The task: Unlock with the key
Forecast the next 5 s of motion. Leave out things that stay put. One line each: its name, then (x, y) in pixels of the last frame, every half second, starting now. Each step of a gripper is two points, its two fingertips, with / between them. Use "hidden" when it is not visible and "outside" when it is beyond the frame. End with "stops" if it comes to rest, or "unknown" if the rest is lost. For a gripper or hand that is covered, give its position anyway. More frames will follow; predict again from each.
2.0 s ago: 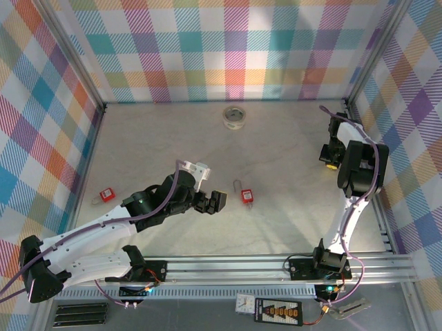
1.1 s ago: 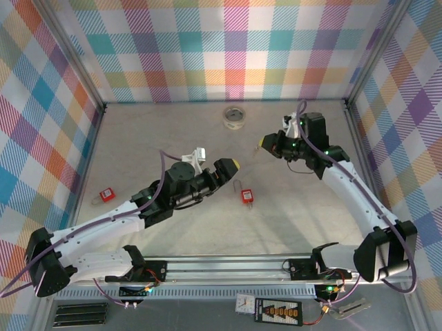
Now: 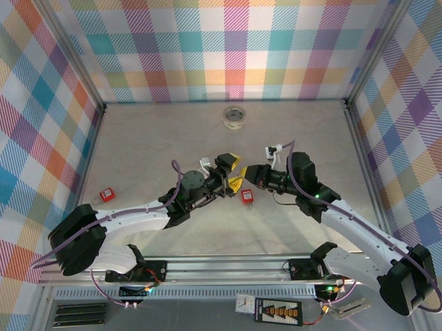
small silver key: (236, 177) (238, 175) (238, 178) (237, 174) (237, 174) (238, 179) (237, 183) (235, 183) (234, 183) (231, 183) (230, 184)
robot's left gripper: (241, 176)/(240, 158) (239, 173)/(238, 163) (235, 168)/(235, 168) (232, 166)/(232, 165) (238, 161)/(239, 161) (237, 164)/(237, 164) (239, 170)/(239, 170) (240, 171)/(240, 171) (231, 165)/(232, 165) (232, 167)/(233, 167) (235, 170)/(236, 169)
robot's right gripper: (241, 172)/(241, 172) (242, 172)/(242, 172) (242, 176)/(242, 176) (241, 175)/(248, 179) (238, 179)/(241, 184) (244, 181)/(245, 183) (240, 183)/(241, 185) (236, 181)/(236, 183) (238, 184)/(238, 186) (232, 186)/(232, 188) (230, 182)/(230, 184)

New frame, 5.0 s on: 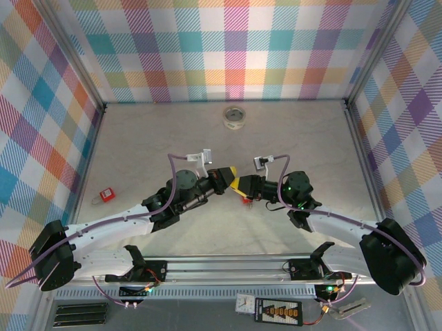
small silver key: (230, 184) (229, 185) (228, 184) (228, 183) (229, 185) (231, 190) (235, 195) (238, 199) (237, 201) stops
robot's left gripper: (235, 170)/(236, 169) (233, 171)/(234, 171) (233, 170)/(233, 170) (229, 171)/(233, 170) (183, 171)/(199, 159) (119, 181)/(142, 163) (105, 194)/(120, 173) (111, 199)/(112, 175) (114, 203)/(109, 181) (112, 198)/(106, 179) (108, 199)/(104, 183)
robot's right gripper: (230, 182)/(230, 184) (229, 183)/(229, 184) (229, 182)/(229, 183) (229, 183)/(229, 183) (234, 187)/(234, 187) (236, 192)/(236, 193) (240, 196)/(240, 197) (243, 201)/(243, 201) (242, 203)/(243, 203) stops

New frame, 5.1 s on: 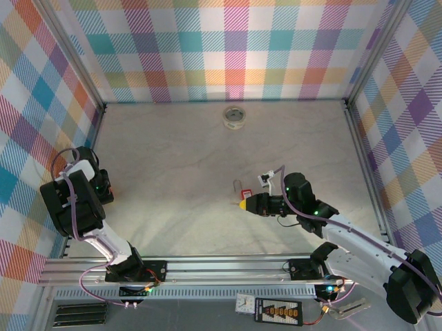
red padlock: (106, 196) (106, 196) (128, 187) (168, 165) (196, 168) (206, 174) (206, 174) (207, 174) stops
small silver key: (235, 204) (236, 205) (237, 205) (235, 194) (224, 188) (218, 181) (217, 180) (217, 179) (219, 179) (220, 180) (217, 182)
robot's left gripper: (108, 199)/(105, 185) (108, 197)/(107, 190) (124, 191)/(123, 184) (170, 168)/(171, 160) (198, 171)/(199, 164) (208, 178)/(209, 171) (210, 179)/(211, 172) (209, 179)/(210, 171) (214, 176)/(214, 169) (214, 175)/(215, 168) (209, 179)/(213, 173)
robot's right gripper: (241, 205)/(241, 205) (241, 206)/(241, 206) (242, 207)/(242, 207) (240, 195)/(241, 195) (230, 189)/(231, 189) (223, 183)/(224, 183) (223, 182)/(223, 182) (220, 181)/(221, 181) (218, 186)/(219, 185) (222, 183)/(222, 183) (219, 188)/(219, 188)

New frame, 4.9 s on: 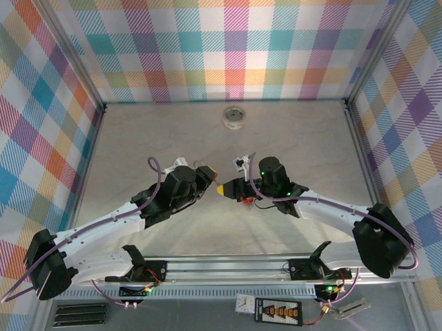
red padlock: (209, 172) (206, 170) (212, 169) (216, 167) (217, 165) (221, 183) (220, 184) (220, 185) (220, 185) stops
small silver key: (218, 183) (215, 181) (221, 181) (226, 179) (227, 172) (232, 161) (245, 173) (255, 188) (257, 196) (256, 198) (253, 201)
robot's left gripper: (209, 179)/(213, 173) (207, 175)/(212, 170) (214, 174)/(218, 169) (219, 173)/(223, 168) (222, 174)/(226, 170) (232, 186)/(233, 186) (193, 187)/(208, 175) (212, 185)/(228, 176) (209, 190)/(225, 183) (212, 185)/(224, 182) (213, 190)/(221, 190)
robot's right gripper: (219, 188)/(219, 188) (216, 184)/(216, 184) (222, 184)/(223, 184) (228, 182)/(228, 182) (228, 172)/(228, 172) (231, 165)/(232, 165) (247, 178)/(248, 178) (257, 194)/(258, 194) (258, 200)/(258, 200) (257, 202)/(258, 202) (256, 206)/(256, 206)

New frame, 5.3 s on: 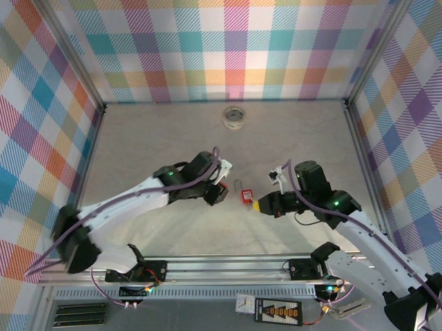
red padlock: (220, 190) hidden (224, 199) (228, 200) (229, 198) (228, 191) (229, 181) (233, 174) (235, 171) stops
small silver key: (251, 203) (246, 204) (241, 204) (240, 205) (241, 202) (238, 195) (240, 186) (242, 178) (246, 175) (249, 173) (249, 172)
robot's left gripper: (216, 186)/(223, 191) (217, 192)/(218, 202) (227, 198)/(224, 208) (228, 199)/(224, 209) (229, 199)/(226, 209) (229, 191)/(226, 201) (230, 180)/(228, 190) (235, 175)/(233, 185) (236, 170)/(235, 180) (242, 173)/(239, 184) (242, 173)/(240, 183)
robot's right gripper: (254, 206)/(255, 206) (250, 210)/(250, 210) (245, 210)/(245, 210) (242, 213)/(242, 213) (241, 214)/(242, 214) (240, 204)/(240, 204) (242, 193)/(242, 193) (247, 185)/(247, 185) (247, 179)/(248, 179) stops

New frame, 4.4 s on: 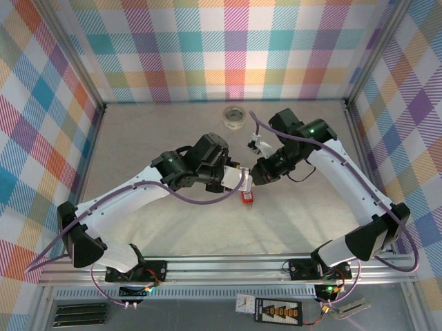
red padlock: (237, 170) (238, 170) (240, 170) (243, 170) (244, 164) (252, 168) (251, 159) (250, 142) (249, 135) stops
small silver key: (249, 173) (249, 172) (250, 171) (252, 170) (253, 164) (263, 170) (260, 157) (254, 133) (251, 123) stops
robot's left gripper: (240, 174)/(238, 184) (242, 172)/(240, 182) (244, 178)/(242, 189) (245, 174)/(243, 184) (245, 163)/(246, 172) (256, 168)/(257, 178) (246, 146)/(251, 155) (249, 133)/(256, 137) (247, 134)/(255, 137) (247, 135)/(255, 137) (243, 138)/(251, 140)
robot's right gripper: (252, 183)/(252, 183) (251, 180)/(251, 180) (249, 184)/(249, 184) (250, 179)/(250, 179) (250, 166)/(250, 166) (262, 149)/(265, 158) (279, 153)/(288, 163) (253, 163)/(263, 163) (246, 159)/(254, 158) (247, 154)/(249, 154) (242, 165)/(242, 165)

